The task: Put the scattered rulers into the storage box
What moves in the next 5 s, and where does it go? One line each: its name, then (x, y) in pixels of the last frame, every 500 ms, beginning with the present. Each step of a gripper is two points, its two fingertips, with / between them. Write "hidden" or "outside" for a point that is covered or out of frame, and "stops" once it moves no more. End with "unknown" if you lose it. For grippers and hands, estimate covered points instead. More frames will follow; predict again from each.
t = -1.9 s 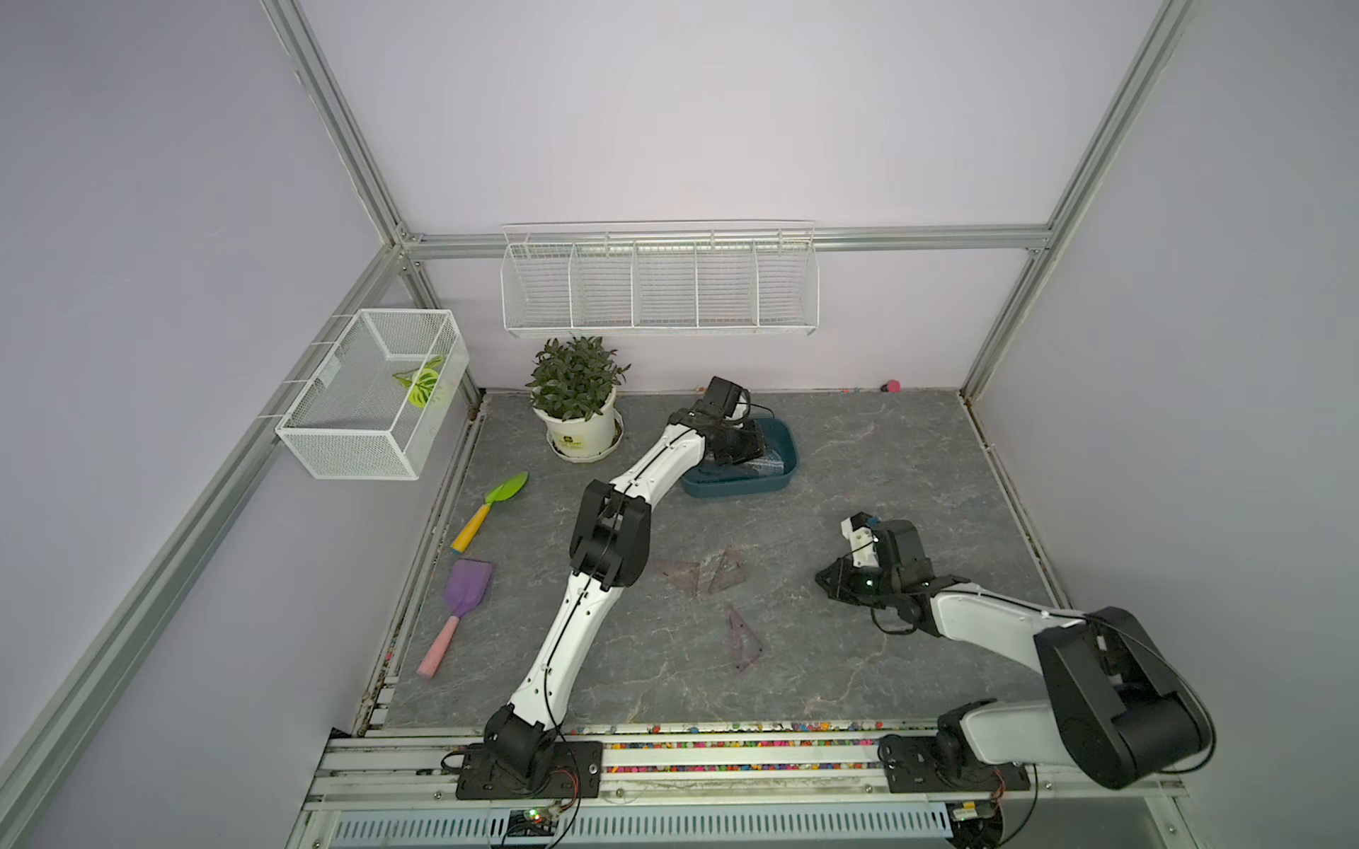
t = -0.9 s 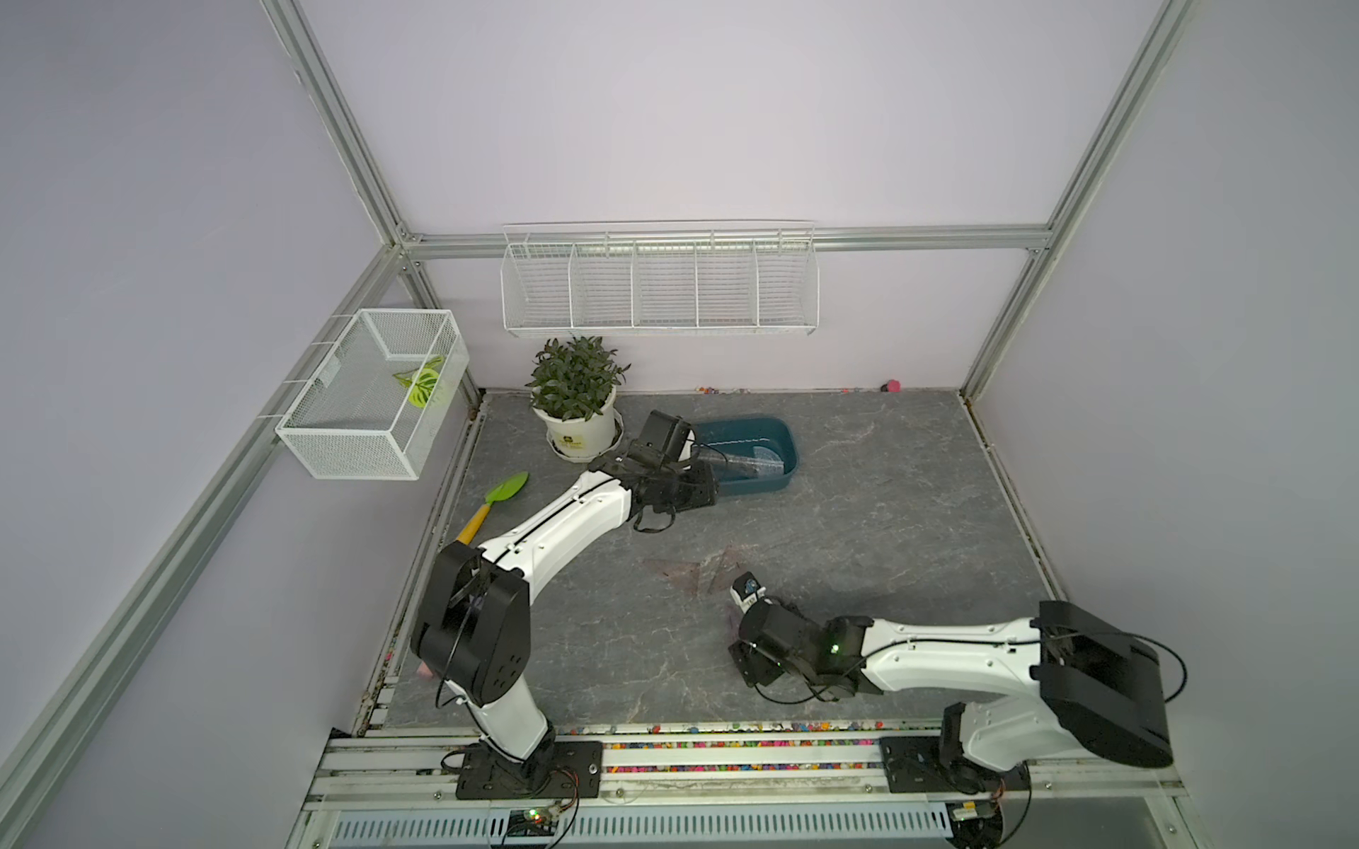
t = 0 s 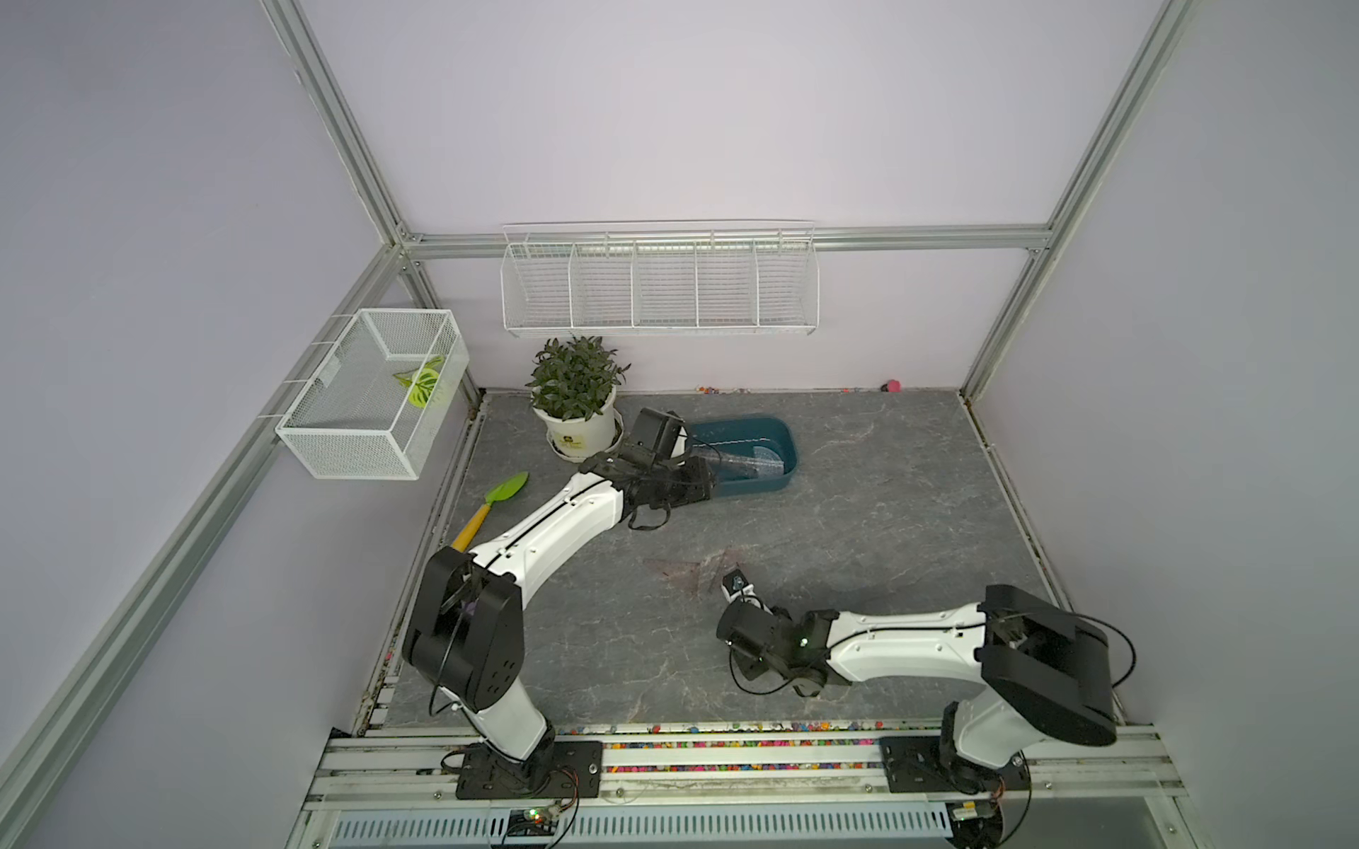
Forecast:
robot's left gripper: (696, 489)/(718, 484) (701, 498)/(723, 492) (721, 516)/(743, 511) (763, 561)/(783, 558) (773, 582)/(792, 579) stops
robot's right gripper: (736, 640)/(761, 624) (773, 612)/(796, 604) (789, 591)/(813, 587) (805, 611)/(827, 610) (797, 606)/(817, 606) (788, 606)/(806, 606) (801, 588)/(807, 588) (795, 594)/(799, 594) stops

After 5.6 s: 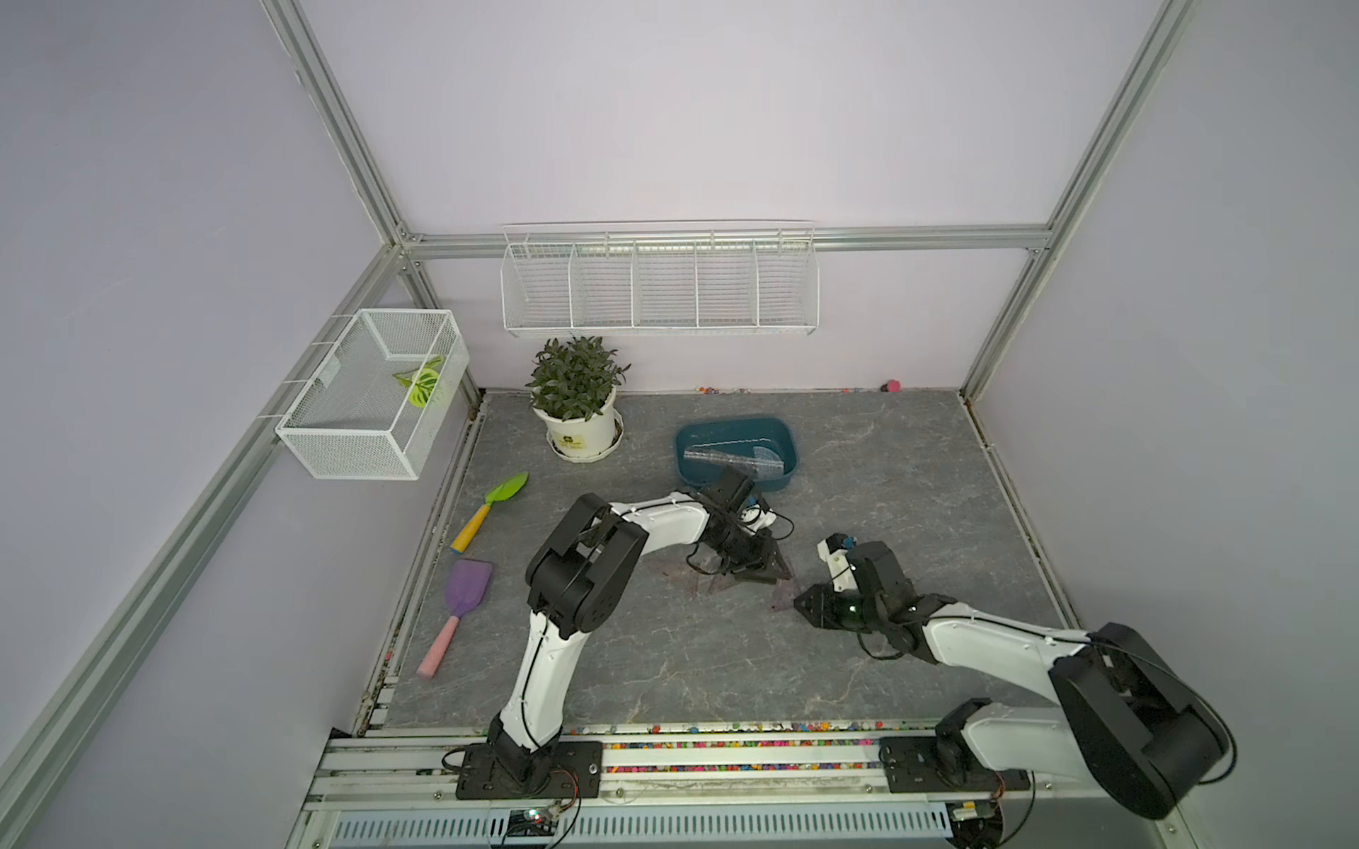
robot's left gripper: (776, 581)/(790, 577) (786, 573)/(799, 569) (760, 557)/(778, 552) (762, 613)/(781, 607) (767, 584)/(784, 578) (774, 567)/(790, 561) (781, 562)/(796, 555) (764, 560)/(781, 554) (768, 575)/(784, 570) (771, 570)/(788, 565) (782, 569)/(796, 565)
robot's right gripper: (795, 604)/(806, 605) (781, 608)/(790, 609) (789, 570)/(801, 570) (788, 575)/(800, 575) (793, 598)/(806, 598) (805, 567)/(823, 571) (800, 592)/(813, 595) (808, 586)/(811, 587) stops

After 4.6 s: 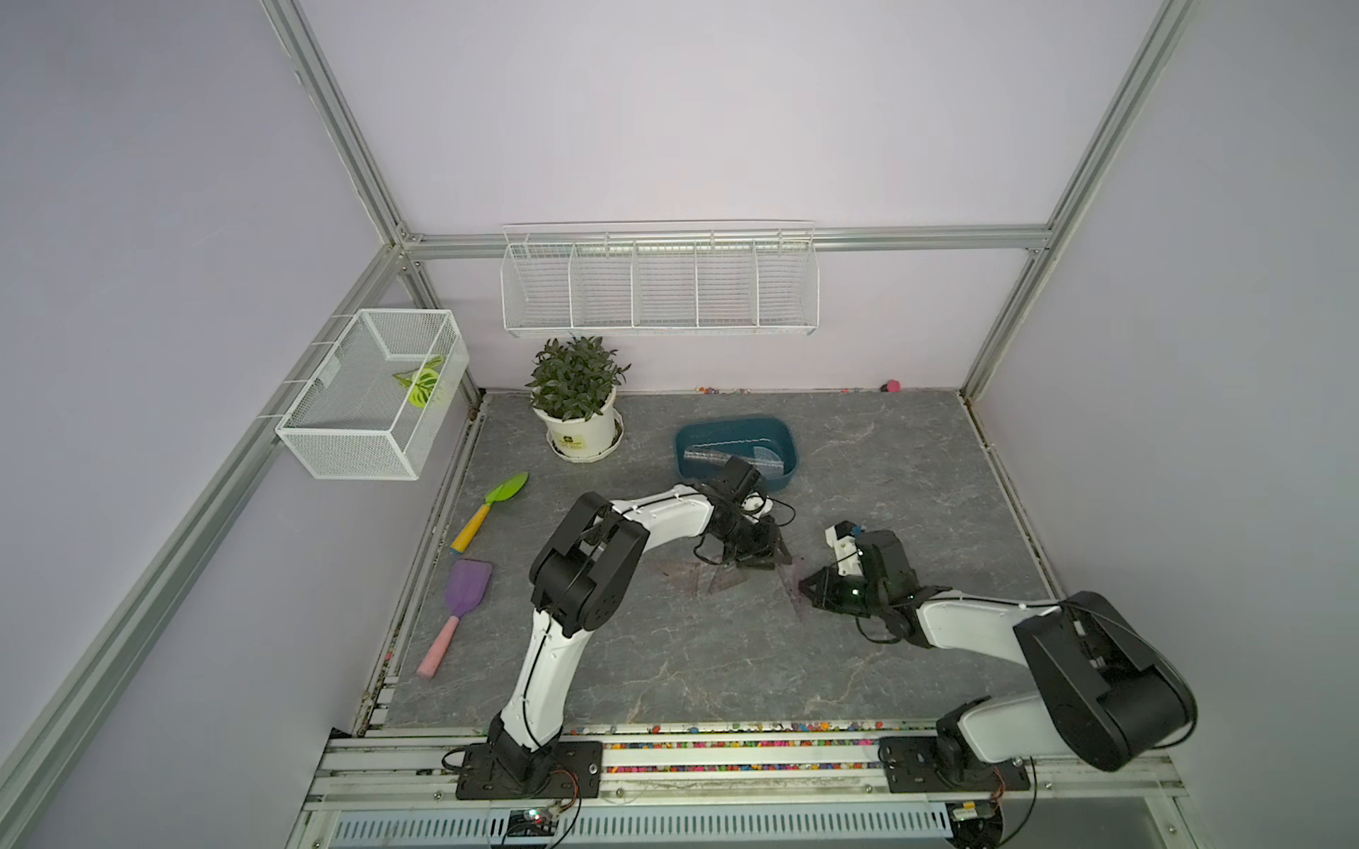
robot's right gripper: (801, 587)/(801, 587) (800, 585)/(800, 585) (803, 587)/(804, 588) (822, 592)/(827, 593) (809, 572)/(818, 577) (811, 571)/(814, 573) (814, 570)/(815, 571) (810, 567)/(811, 568) (806, 564)/(806, 564) (803, 559)/(804, 559) (810, 556)/(817, 559)

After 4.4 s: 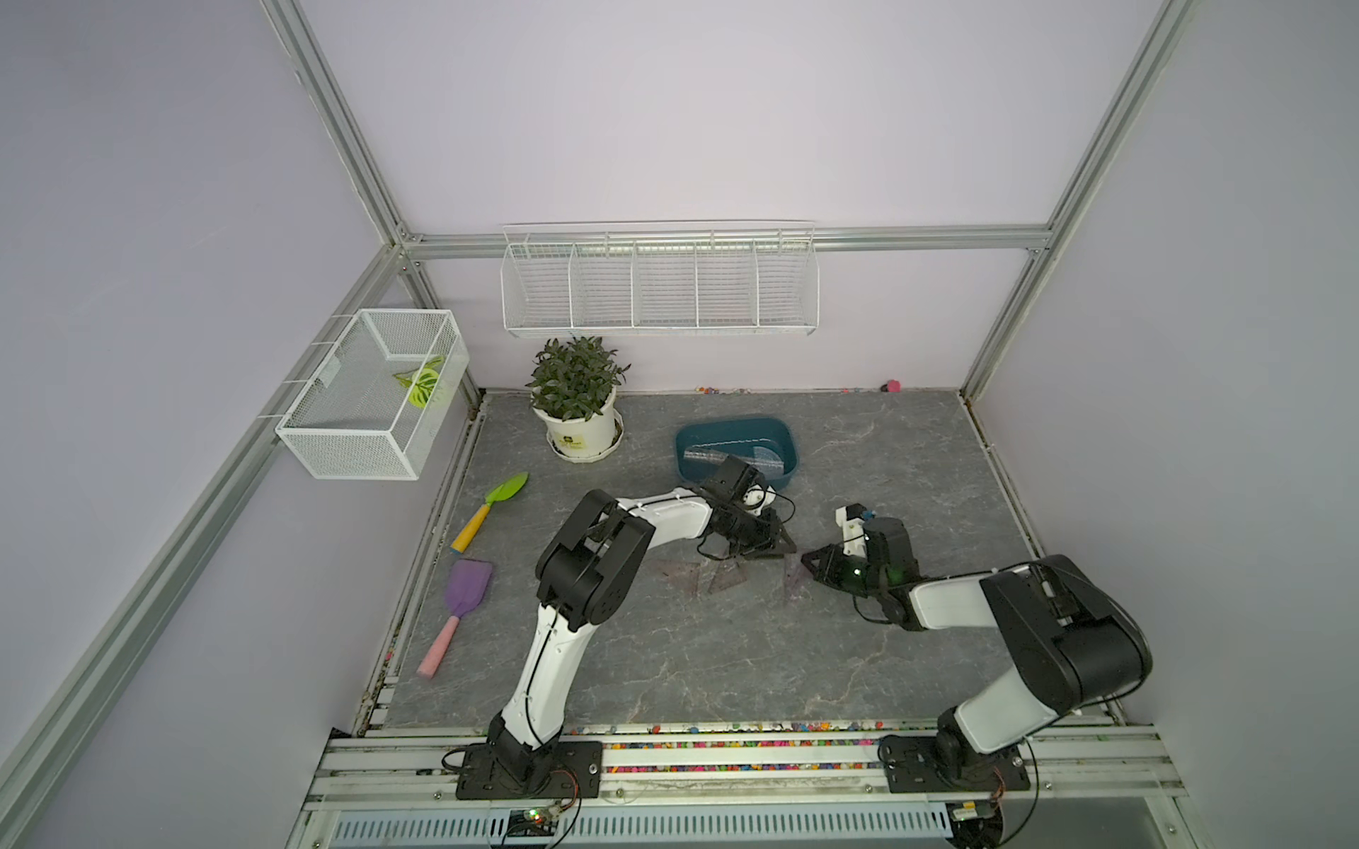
robot's left gripper: (785, 556)/(797, 552) (797, 563)/(798, 563) (778, 570)/(787, 568) (767, 563)/(779, 559) (761, 558)/(775, 554) (755, 551)/(769, 547) (761, 550)/(775, 545) (766, 550)/(781, 545) stops
robot's right gripper: (803, 560)/(804, 560) (807, 565)/(810, 566) (824, 577)/(836, 582) (808, 567)/(820, 571) (789, 548)/(798, 551) (791, 538)/(795, 539) (799, 569)/(800, 569) stops

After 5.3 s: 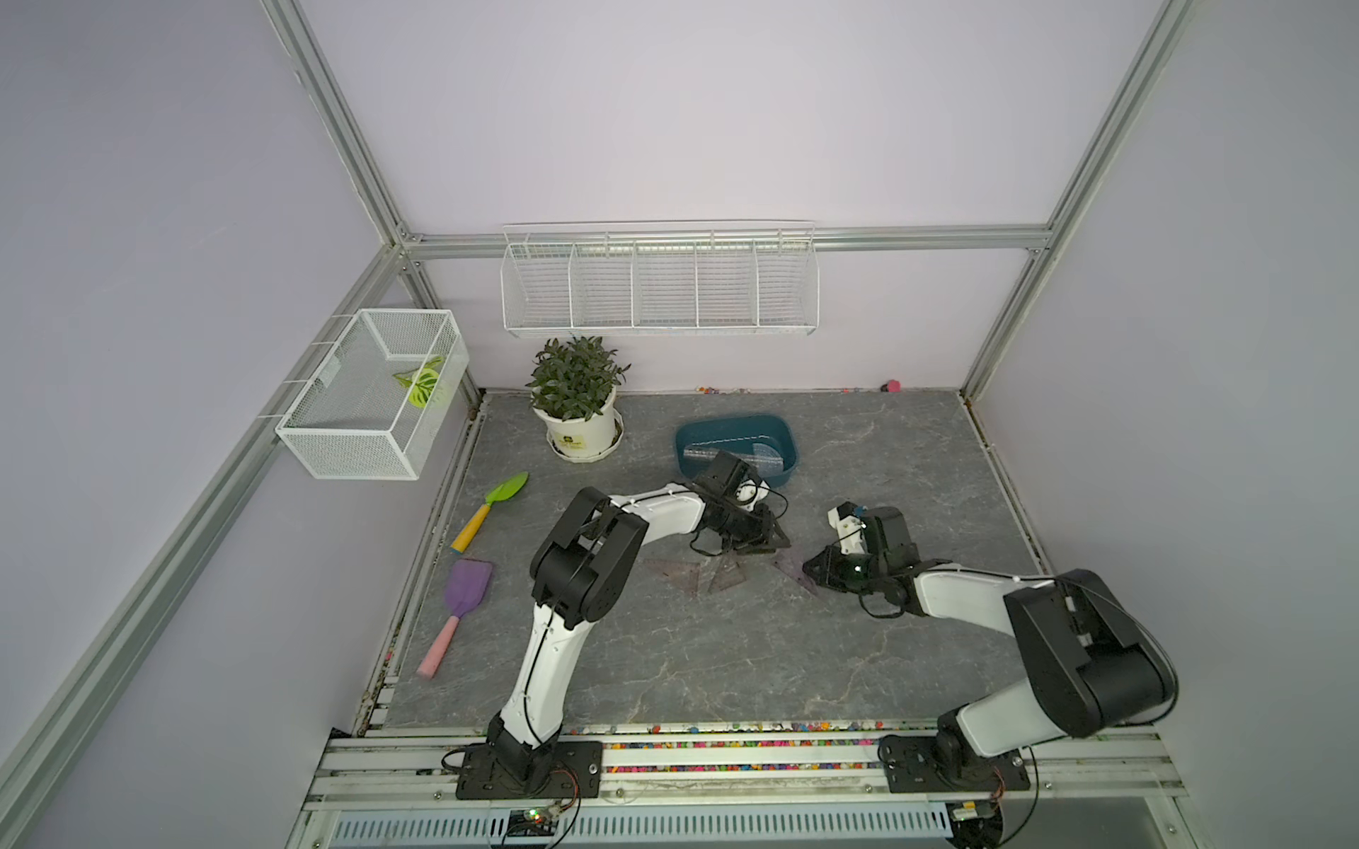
robot's left gripper: (775, 551)/(789, 547) (775, 551)/(789, 546) (766, 554)/(780, 549) (764, 577)/(780, 572) (784, 556)/(800, 552) (757, 552)/(776, 549) (743, 599)/(763, 599) (758, 584)/(778, 584) (749, 578)/(769, 577) (737, 589)/(757, 587) (751, 610)/(771, 609)
robot's right gripper: (804, 568)/(804, 568) (795, 555)/(796, 556) (803, 560)/(805, 560) (803, 589)/(808, 590) (777, 602)/(782, 602) (807, 545)/(814, 546) (804, 562)/(813, 564) (813, 579)/(821, 581) (823, 601)/(831, 604) (812, 602)/(820, 605) (822, 587)/(831, 590)

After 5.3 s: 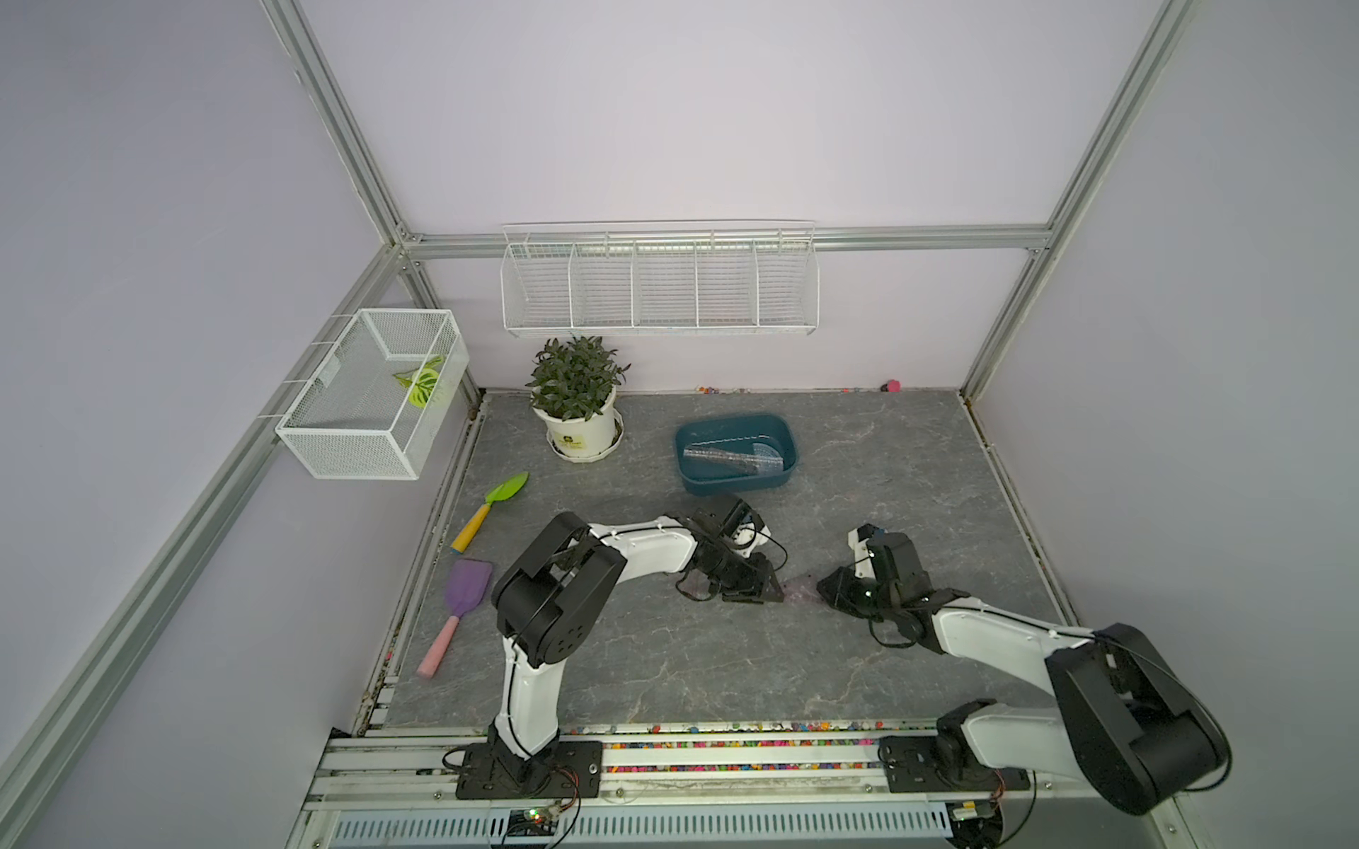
pink transparent triangle ruler: (801, 592) (801, 592) (801, 592) (798, 590) (798, 590) (798, 590) (798, 590) (798, 590) (798, 590) (775, 498) (760, 431)
robot's left gripper: (763, 600)/(782, 599) (759, 587)/(777, 584) (749, 583)/(772, 579) (748, 581)/(771, 576) (755, 576)/(777, 571) (752, 579)/(775, 574) (755, 582)/(778, 578) (767, 584)/(781, 580) (771, 589)/(772, 589) (756, 469)/(757, 469) (744, 439)/(745, 438)

